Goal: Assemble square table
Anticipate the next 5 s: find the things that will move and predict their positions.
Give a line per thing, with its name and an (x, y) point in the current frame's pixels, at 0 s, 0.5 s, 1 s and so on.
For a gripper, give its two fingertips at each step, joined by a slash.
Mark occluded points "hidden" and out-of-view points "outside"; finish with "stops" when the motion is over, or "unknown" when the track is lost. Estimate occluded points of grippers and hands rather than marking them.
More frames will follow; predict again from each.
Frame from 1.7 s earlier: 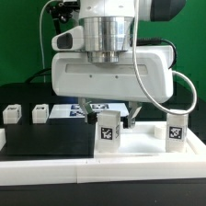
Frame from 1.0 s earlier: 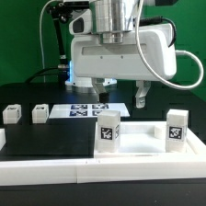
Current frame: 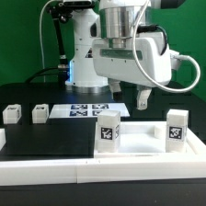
white square tabletop: (142, 142) (142, 142) (142, 142) (142, 142) (142, 142) (142, 142) (137, 141) (136, 141) (128, 138) (123, 136) (121, 135)
white table leg with tags: (109, 132) (109, 132) (109, 132) (109, 132) (109, 132) (109, 132) (113, 133) (113, 133) (116, 132) (124, 131) (140, 128)
white table leg with tags: (177, 131) (177, 131) (177, 131) (177, 131) (177, 131) (177, 131) (179, 129) (179, 128) (172, 122) (166, 117) (161, 112)
gripper: (119, 102)/(139, 108) (123, 105)/(141, 111) (130, 105)/(142, 114) (136, 116)/(146, 127) (133, 121)/(143, 133) (133, 124)/(140, 131) (127, 127)/(128, 128) (125, 126)/(127, 127) (108, 121)/(110, 123) (97, 122)/(100, 123) (86, 124)/(90, 125)

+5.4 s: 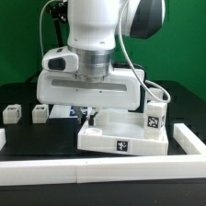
white square tabletop: (123, 132) (122, 129) (116, 127) (103, 127) (95, 128) (99, 131) (111, 134) (125, 137) (131, 139) (141, 141) (143, 141)
white table leg with tags: (155, 122) (161, 114) (155, 109) (137, 104) hidden hidden hidden hidden hidden hidden hidden
white table leg with tags: (153, 106) hidden hidden hidden (65, 102) (67, 104) (79, 105) (91, 108) (96, 110) (106, 112) (108, 112)
gripper: (85, 124)/(89, 124) (88, 128)/(91, 127) (84, 129)/(87, 128) (87, 133)/(88, 131) (88, 133)/(88, 132) (102, 138)/(102, 137) (115, 141)/(115, 139) (127, 148)/(126, 146) (134, 150)/(134, 148) (149, 152)/(148, 150) (145, 152)/(143, 141)

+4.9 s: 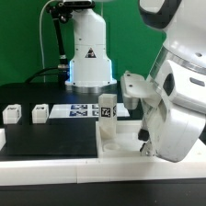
gripper: (146, 151)/(145, 147) (144, 152)/(140, 130) (140, 137)/(135, 117) (122, 101)/(132, 90) (107, 100)/(122, 90) (74, 95)/(97, 89) (37, 93)/(66, 88) (18, 93)/(49, 89) (6, 99)/(39, 96) (2, 100)/(35, 97) (20, 102)/(50, 104)

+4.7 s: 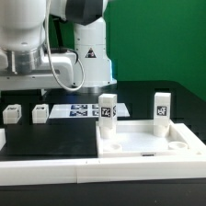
white table leg with tags: (41, 113) (41, 113) (41, 113) (41, 113) (41, 113) (41, 113) (42, 113) (44, 113) (46, 106) (47, 98) (49, 89)
gripper: (6, 101)/(37, 99) (25, 102)/(55, 104) (26, 103)/(55, 102) (28, 103)/(56, 102) (26, 106)/(54, 104) (28, 111)/(55, 110) (30, 113)/(56, 112) (37, 113)/(49, 112) (38, 110)/(49, 109) (42, 87)/(54, 86) (42, 88)/(55, 87)

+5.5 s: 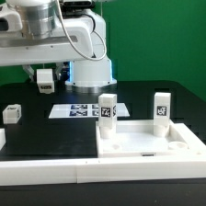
white table leg with tags: (45, 81) (56, 83) (72, 82) (88, 81) (101, 81) (135, 94) (145, 98) (155, 102) (165, 106) (173, 111) (179, 118)
gripper: (38, 80)/(52, 79) (47, 81)/(62, 80) (43, 73)/(60, 73) (65, 78)/(82, 79) (92, 75)/(110, 75) (119, 87)/(137, 86) (137, 92)/(155, 91) (149, 97)/(167, 96) (160, 101)/(178, 100) (167, 107)/(185, 105) (169, 113)/(186, 111)

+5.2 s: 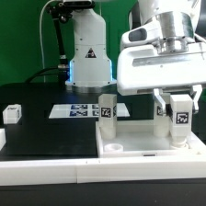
white table leg with tags: (181, 121) (179, 126) (179, 126) (180, 126) (180, 126) (180, 126) (180, 126) (179, 126) (178, 126) (179, 127) (181, 127)
gripper: (172, 115)/(189, 113) (170, 120)/(187, 119) (163, 122)/(195, 120) (160, 123)/(198, 120) (160, 103)/(199, 99) (155, 109)/(194, 105) (159, 112)/(198, 108) (167, 112)/(189, 110) (169, 112)/(187, 111) (172, 112)/(188, 112) (176, 111)/(186, 114)

